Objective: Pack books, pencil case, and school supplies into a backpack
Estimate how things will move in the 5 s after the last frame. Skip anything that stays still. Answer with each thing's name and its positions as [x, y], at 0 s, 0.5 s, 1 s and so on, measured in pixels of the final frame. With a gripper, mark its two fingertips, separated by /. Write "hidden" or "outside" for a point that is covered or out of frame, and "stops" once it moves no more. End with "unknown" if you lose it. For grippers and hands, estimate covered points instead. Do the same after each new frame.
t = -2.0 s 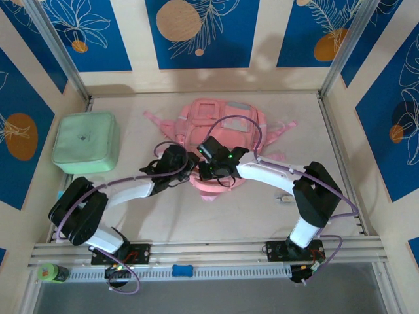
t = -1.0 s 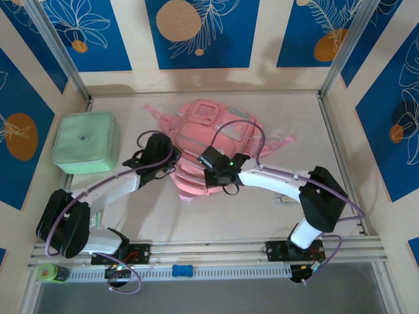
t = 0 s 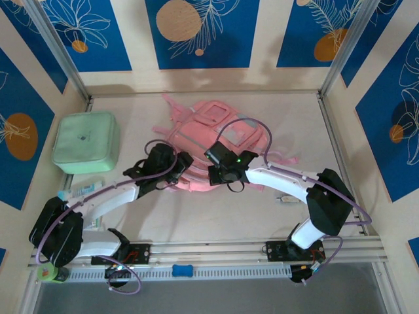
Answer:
pink backpack: [216, 145] [216, 145] [210, 146] [203, 148] [199, 150] [198, 150] [198, 149] stops
left gripper: [191, 158]/[189, 164] [198, 164]/[196, 167] [181, 160]/[179, 163] [176, 165]/[177, 168] [183, 170]/[185, 174] [202, 171]/[204, 175] [206, 173]/[206, 177] [211, 173]/[212, 176] [205, 173]/[206, 177] [211, 169]/[211, 172] [213, 167]/[214, 170]
right gripper: [209, 177]/[210, 181] [209, 177]/[209, 181] [222, 167]/[223, 171] [226, 161]/[231, 167] [222, 154]/[230, 161] [207, 151]/[215, 158] [208, 154]/[211, 158] [204, 154]/[207, 158] stops

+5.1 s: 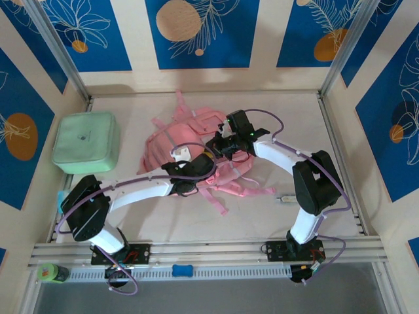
pink backpack: [195, 150] [198, 149] [200, 150] [201, 153] [201, 155] [204, 156] [206, 156] [206, 152] [203, 148] stops
left gripper: [213, 167]/[214, 170] [205, 169]/[206, 172] [197, 170]/[198, 174] [189, 172]/[189, 175] [181, 173]/[181, 176] [184, 175]/[184, 178] [192, 180]/[192, 183] [183, 172]/[182, 175] [185, 174]/[184, 178] [211, 184]/[209, 189] [220, 185]/[218, 190]
right gripper: [204, 151]/[207, 155] [208, 147]/[212, 151] [214, 145]/[217, 150] [219, 145]/[223, 150] [225, 144]/[229, 150] [228, 145]/[235, 153] [234, 150]/[238, 155] [234, 145]/[238, 149] [241, 140]/[249, 149] [268, 162]/[290, 189] [274, 180]/[294, 209]

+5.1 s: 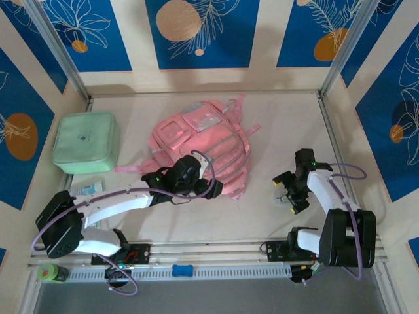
small white correction tape: [287, 198] [282, 189] [278, 186] [277, 186] [268, 179] [258, 177] [244, 174] [232, 161] [224, 150] hidden hidden
left gripper: [221, 185]/[219, 190] [218, 182]/[216, 186] [217, 182]/[215, 186] [217, 179]/[215, 185] [220, 167]/[213, 178] [224, 162]/[216, 172] [213, 154]/[211, 158] [215, 143]/[213, 147] [214, 143]/[212, 147] stops
right gripper: [274, 183]/[293, 211] [270, 178]/[288, 199] [267, 181]/[284, 195] [267, 181]/[282, 192] [260, 175]/[272, 182] [249, 177]/[262, 182] [236, 173]/[248, 176] [223, 156]/[237, 160] [217, 144]/[230, 151] [217, 145]/[225, 151] [219, 151]/[223, 155]

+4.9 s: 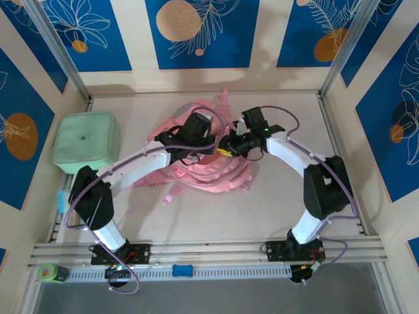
pink backpack: [200, 147] [201, 147] [201, 147] [201, 145] [202, 144] [201, 143] [199, 143] [199, 143] [197, 141] stops
left gripper: [213, 143]/[211, 147] [200, 141]/[198, 148] [177, 152]/[176, 158] [173, 157]/[172, 162] [172, 160]/[170, 163] [176, 161]/[175, 164] [181, 164]/[179, 167] [185, 164]/[183, 167] [185, 162]/[183, 166] [183, 161]/[181, 164] [181, 159]/[179, 163]
right gripper: [217, 149]/[221, 153] [225, 160]/[228, 165] [185, 172]/[187, 177] [183, 170]/[187, 174] [183, 169]/[186, 172] [192, 172]/[194, 176] [199, 176]/[200, 180] [198, 174]/[200, 179] [196, 175]/[198, 179] [201, 175]/[203, 179] [206, 175]/[208, 179]

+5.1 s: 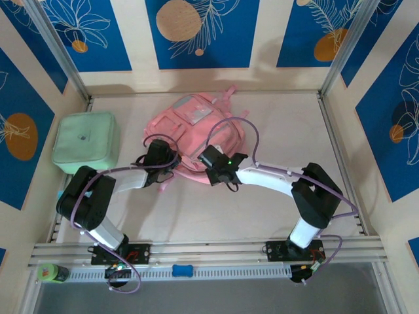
left gripper: [181, 159]/[179, 162] [178, 160]/[176, 163] [175, 162]/[174, 166] [175, 162]/[173, 166] [175, 162]/[173, 166] [174, 161]/[172, 164] [182, 150]/[180, 154] [189, 149]/[187, 152] [190, 147]/[188, 150] [190, 144]/[188, 148] [190, 143]/[188, 147]
right gripper: [207, 175]/[209, 179] [187, 168]/[190, 173] [185, 172]/[187, 176] [185, 172]/[187, 176] [183, 169]/[185, 173] [183, 169]/[187, 174] [197, 171]/[200, 175] [204, 170]/[207, 175] [201, 166]/[203, 171] [197, 162]/[200, 168] [195, 161]/[198, 166]

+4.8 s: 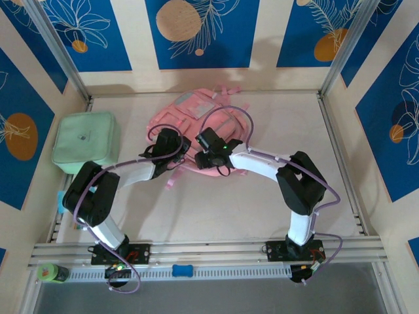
pink backpack: [198, 132] [199, 130] [199, 130] [198, 132] [198, 132] [198, 132] [193, 137] [189, 143] [184, 146] [183, 142] [183, 142]
left gripper: [190, 143]/[188, 147] [189, 143]/[187, 147] [189, 143]/[187, 147] [189, 144]/[187, 147] [208, 151]/[205, 157] [208, 154]/[206, 158] [189, 153]/[188, 156] [171, 151]/[170, 154] [156, 149]/[156, 152] [156, 145]/[156, 148] [149, 147]/[149, 152]
right gripper: [196, 160]/[198, 166] [194, 162]/[197, 166] [197, 164]/[199, 169] [208, 162]/[209, 166] [208, 162]/[209, 166] [208, 162]/[209, 166] [207, 165]/[209, 169] [207, 168]/[208, 172] [208, 166]/[209, 170] [210, 155]/[211, 159] [234, 146]/[235, 152]

